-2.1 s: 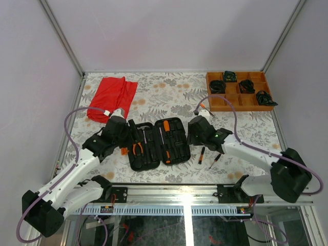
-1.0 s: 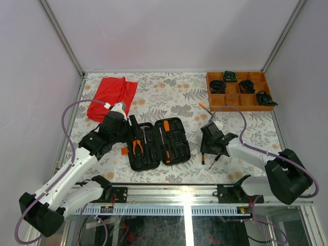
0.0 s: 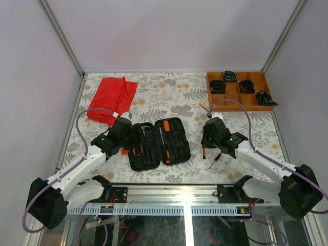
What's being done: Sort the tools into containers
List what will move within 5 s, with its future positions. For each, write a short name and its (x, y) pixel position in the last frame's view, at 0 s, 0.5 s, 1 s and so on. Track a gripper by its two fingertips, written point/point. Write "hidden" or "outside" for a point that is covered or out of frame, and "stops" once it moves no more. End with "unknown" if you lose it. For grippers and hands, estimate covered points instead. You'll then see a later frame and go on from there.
small orange and black screwdriver: (203, 148) (189, 145) (181, 146) (180, 147) (178, 146) (176, 147) (174, 148) stops
robot's left gripper: (137, 144)/(147, 141) (150, 149)/(158, 147) (148, 146)/(155, 144) (147, 144)/(154, 141) (145, 144)/(154, 142) stops
robot's right gripper: (202, 142)/(204, 142) (186, 139)/(188, 139) (178, 142)/(179, 142) (178, 142)/(179, 142) (177, 141)/(178, 141) (174, 142)/(175, 142) (172, 144)/(173, 144) (173, 146)/(174, 146) (173, 145)/(174, 145) (174, 145)/(177, 144) (175, 143)/(178, 143)

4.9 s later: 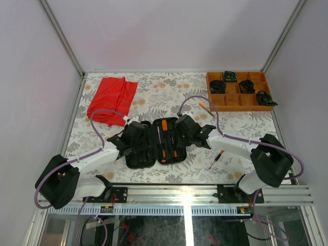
robot's right gripper: (176, 143)/(178, 143) (173, 145)/(175, 144) (174, 145)/(175, 145) (173, 146)/(174, 145) (174, 147)/(174, 147) (174, 148)/(175, 148) (173, 146)/(175, 145) (179, 136)/(186, 134) (214, 138)/(224, 139) (219, 145)/(229, 149) (218, 153)/(225, 156)

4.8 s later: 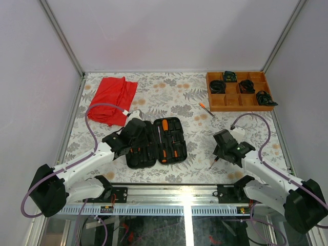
small orange and black screwdriver: (218, 158) (218, 158) (214, 156) (192, 149) (175, 155) (174, 154) (174, 153) (177, 152) (176, 149) (170, 141) (161, 134)
robot's left gripper: (145, 140)/(156, 138) (145, 141)/(157, 138) (145, 141)/(157, 138) (147, 141)/(158, 139) (153, 141)/(163, 139) (159, 141)/(168, 141) (167, 151)/(174, 153) (173, 156)/(175, 157) (173, 155)/(174, 156) (168, 147)/(169, 148) (160, 137)/(161, 137)
robot's right gripper: (218, 151)/(227, 155) (217, 154)/(223, 156) (215, 153)/(216, 153) (191, 146)/(191, 146) (173, 153)/(173, 152) (171, 154)/(171, 153) (174, 154)/(174, 153) (175, 153)/(175, 152) (178, 159)/(175, 146) (178, 147)/(186, 134) (177, 138)/(187, 134)

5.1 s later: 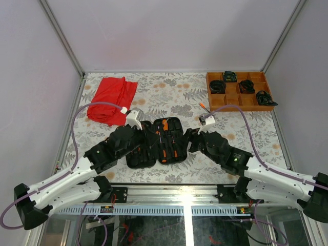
small orange and black screwdriver: (158, 131) (155, 130) (159, 131) (160, 132) (165, 132) (175, 133) (182, 138) (181, 145) stops
robot's left gripper: (157, 135)/(159, 135) (154, 134)/(156, 134) (158, 135)/(159, 135) (159, 136)/(160, 136) (158, 138)/(163, 139) (153, 138)/(163, 139) (151, 141)/(161, 141) (151, 144)/(160, 144) stops
robot's right gripper: (175, 139)/(185, 136) (169, 130)/(176, 133) (162, 126)/(166, 130) (159, 127)/(161, 130) (160, 128)/(161, 129) (175, 129)/(176, 129) (181, 138)/(183, 137) (178, 141)/(180, 141) (179, 143)/(180, 143) (180, 145)/(181, 145) (178, 145)/(183, 144)

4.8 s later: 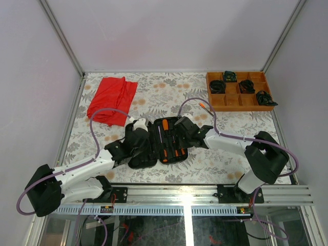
robot's right gripper: (179, 145)/(182, 144) (178, 143)/(185, 142) (181, 138)/(186, 136) (182, 144)/(183, 143) (181, 145)/(182, 144) (180, 144)/(183, 143) (180, 140)/(182, 139) (180, 141)/(181, 141) stops

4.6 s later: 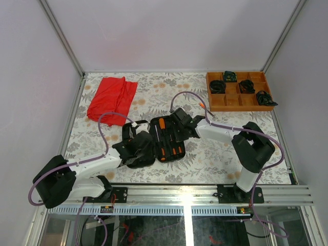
orange-capped tester screwdriver: (207, 110) hidden hidden (207, 110) (207, 110) (207, 110) (207, 110) (207, 114) (207, 113) (204, 118) (197, 125)
robot's left gripper: (151, 153)/(158, 152) (149, 145)/(158, 144) (135, 140)/(146, 137) (133, 137)/(145, 134) (132, 138)/(145, 136) (132, 138)/(145, 136) (133, 138)/(146, 137) (131, 141)/(144, 138) (117, 136)/(129, 128) (114, 145)/(126, 136) (125, 150)/(134, 143)
robot's right gripper: (179, 142)/(179, 142) (178, 139)/(182, 138) (191, 117)/(200, 114) (192, 106)/(201, 103) (197, 100)/(206, 96) (199, 106)/(206, 103) (201, 107)/(205, 105) (202, 107)/(203, 107) (203, 106)/(204, 106) (202, 110)/(203, 109) (193, 117)/(194, 116)

